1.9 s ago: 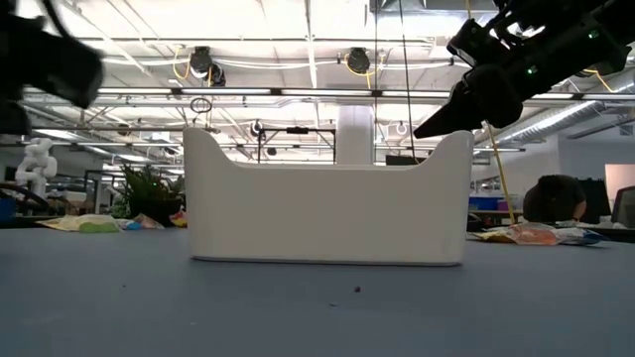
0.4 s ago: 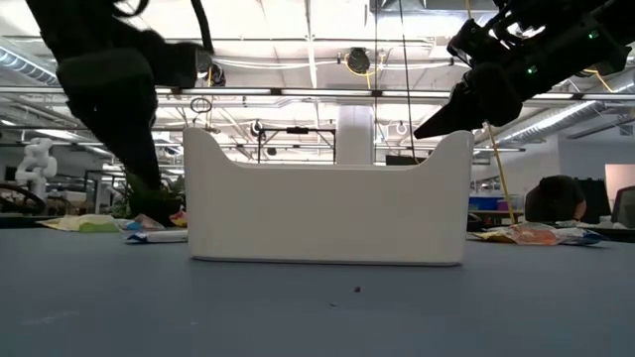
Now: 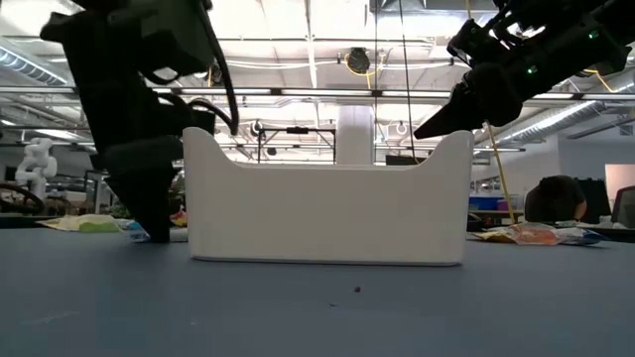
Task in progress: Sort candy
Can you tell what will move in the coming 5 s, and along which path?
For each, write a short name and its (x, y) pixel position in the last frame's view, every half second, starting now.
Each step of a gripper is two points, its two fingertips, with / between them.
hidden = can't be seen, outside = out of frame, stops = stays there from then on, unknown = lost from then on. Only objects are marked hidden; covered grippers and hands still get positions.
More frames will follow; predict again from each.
white Hershey's bar: (164, 234) (168, 235) (170, 222) (164, 231) (162, 232) (167, 225) (171, 211) (228, 171) (290, 142) hidden hidden
robot's left gripper: (152, 231)/(160, 240) (155, 245)/(155, 253) (157, 211)/(157, 211) (167, 176)/(167, 176) (135, 225)/(133, 230) (137, 249)/(139, 252) (145, 238)/(145, 239) (221, 140)/(221, 140) (278, 154)/(278, 154) (296, 180)/(296, 180) (303, 202)/(303, 202)

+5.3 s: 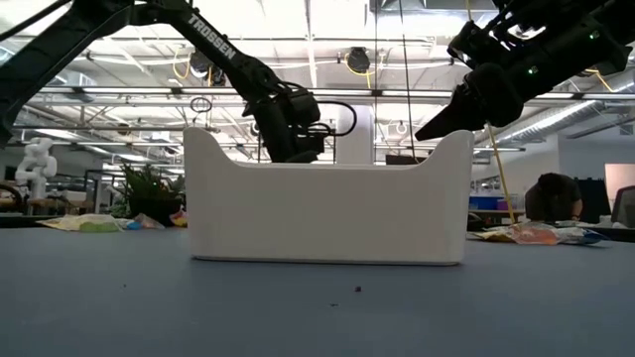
orange candy in clear wrapper: (533, 234) (533, 234) (533, 234) (533, 234) (532, 234) (482, 179) (407, 126) (367, 130) hidden hidden hidden
robot's left gripper: (302, 204)/(302, 204) (300, 193)/(303, 194) (311, 159)/(311, 159) (297, 130)/(297, 130) (265, 137)/(266, 137) (222, 154)/(222, 154) (217, 161)/(217, 160) (218, 179)/(219, 179) (223, 205)/(224, 205) (210, 199)/(217, 205) (206, 218)/(216, 222)
robot's right gripper: (417, 137)/(417, 137) (417, 137)/(417, 137) (456, 153)/(456, 153) (531, 209)/(531, 208) (536, 236)/(533, 231) (501, 209)/(501, 209) (409, 109)/(409, 110) (347, 161)/(347, 162) (338, 175)/(336, 176) (383, 133)/(377, 134) (407, 168)/(399, 165)

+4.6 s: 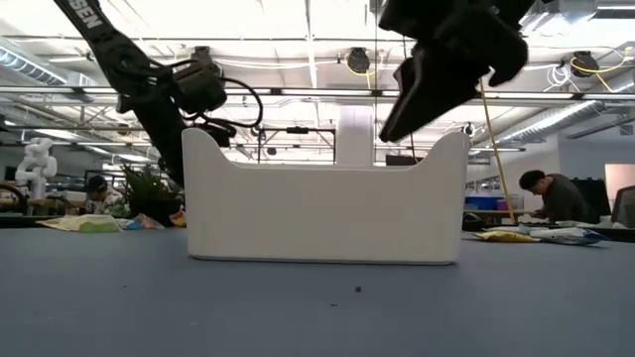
white plastic bin: (324, 206) (338, 194) (382, 202) (382, 202) (382, 202) (382, 202) (382, 202) (382, 202) (382, 202) (379, 202) (376, 202)
light yellow candy packet: hidden hidden (225, 217) (232, 196) hidden hidden hidden hidden hidden hidden hidden
robot's left gripper: (208, 202)/(216, 207) (206, 224)/(216, 228) (211, 228)/(214, 229) (242, 179)/(242, 179) (287, 140)/(287, 140) (296, 182)/(296, 182) (287, 191)/(286, 191) (306, 163)/(304, 161) (192, 145)/(191, 144) (242, 182)/(242, 182) (160, 178)/(160, 178)
robot's right gripper: (390, 138)/(383, 138) (409, 173)/(402, 169) (408, 128)/(404, 129) (477, 133)/(476, 134) (467, 124)/(467, 124) (466, 124)/(466, 124) (466, 124)/(466, 124) (471, 130)/(471, 130) (517, 180)/(517, 180) (504, 186)/(504, 186) (500, 182)/(500, 182)

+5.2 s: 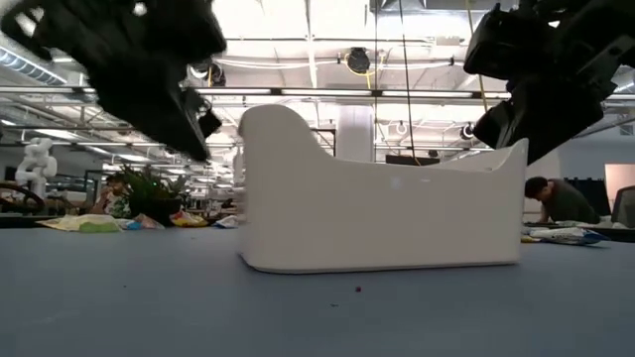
white plastic bin: (375, 202) (368, 203) (363, 204) (369, 206) (370, 206) (364, 207) stops
pink-orange candy in clear wrapper: (147, 222) (147, 222) (147, 222) (147, 222) (147, 222) (147, 222) (147, 222) (147, 222) (150, 221) (155, 220) (178, 195)
robot's left gripper: (201, 153)/(200, 153) (243, 168)/(243, 168) (189, 193)/(189, 193) (222, 168)/(221, 168) (250, 181)/(249, 181) (195, 157)/(195, 157) (191, 174)/(191, 174) (156, 199)/(154, 201) (148, 212)/(146, 219) (145, 221)/(144, 224) (174, 199)/(174, 199)
robot's right gripper: (495, 177)/(495, 177) (487, 165)/(487, 165) (492, 173)/(492, 173) (491, 172)/(491, 172) (486, 165)/(486, 165) (499, 169)/(496, 170) (465, 140)/(465, 140) (418, 147)/(418, 147) stops

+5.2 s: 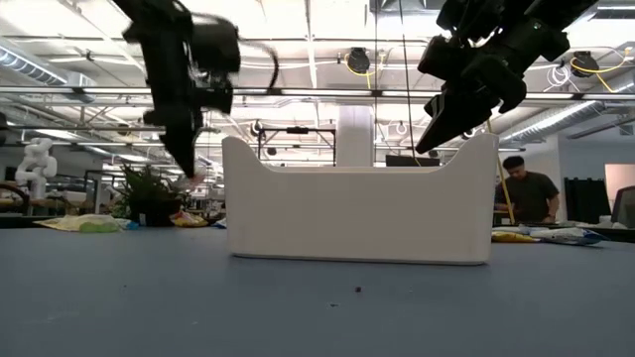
white plastic bin: (359, 207) (359, 207) (359, 207) (359, 207) (348, 207) (333, 206) (327, 206) stops
pink-orange candy in clear wrapper: (192, 179) (268, 101) hidden hidden hidden hidden hidden hidden hidden hidden hidden
blue and white candy packet: (121, 224) (121, 224) (121, 224) (121, 224) (121, 224) (121, 224) (121, 224) (121, 224) (121, 224) (128, 224) (140, 223)
green candy in pale wrapper: (84, 224) (84, 224) (84, 224) (84, 224) (84, 224) (84, 224) (84, 224) (84, 224) (84, 224) (94, 224) (109, 225)
robot's left gripper: (189, 176)/(189, 176) (258, 90)/(258, 89) (312, 92)/(312, 92) (321, 144)/(318, 140) (307, 141)/(300, 134) (233, 141)/(230, 139) (141, 158)/(141, 158) (130, 175)/(129, 178) (115, 206)/(115, 211) (116, 219)/(107, 228) (127, 224)/(124, 229)
robot's right gripper: (418, 150)/(418, 150) (424, 153)/(424, 153) (457, 156)/(457, 156) (484, 162)/(484, 162) (459, 198)/(459, 198) (440, 184)/(440, 184) (452, 162)/(452, 162) (460, 170)/(460, 170) (456, 166)/(456, 166) stops

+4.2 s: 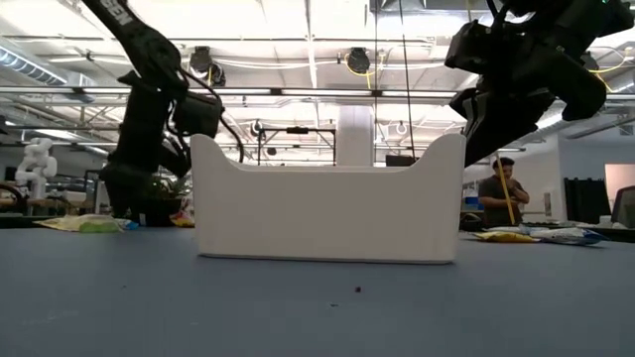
blue and white candy packet: (121, 224) (133, 223) (145, 223) (152, 222) hidden hidden hidden hidden hidden hidden hidden
green candy in pale wrapper: (84, 224) (100, 225) (116, 225) (125, 225) stops
robot's left gripper: (122, 207)/(117, 216) (117, 223)/(109, 232) (131, 225)/(130, 227) (167, 210)/(167, 210) (264, 156)/(264, 156) (311, 173)/(311, 174) (313, 184)/(314, 184) (306, 179)/(306, 180) (315, 160)/(315, 160) (284, 146)/(284, 146) (259, 134)/(259, 134)
robot's right gripper: (456, 166)/(456, 166) (455, 166)/(455, 166) (453, 164)/(453, 164) (453, 164)/(453, 164) (449, 161)/(449, 161) (449, 161)/(449, 161) (449, 160)/(449, 160) (453, 164)/(453, 164) (484, 194)/(484, 194) (495, 212)/(495, 211) (506, 239)/(496, 226)

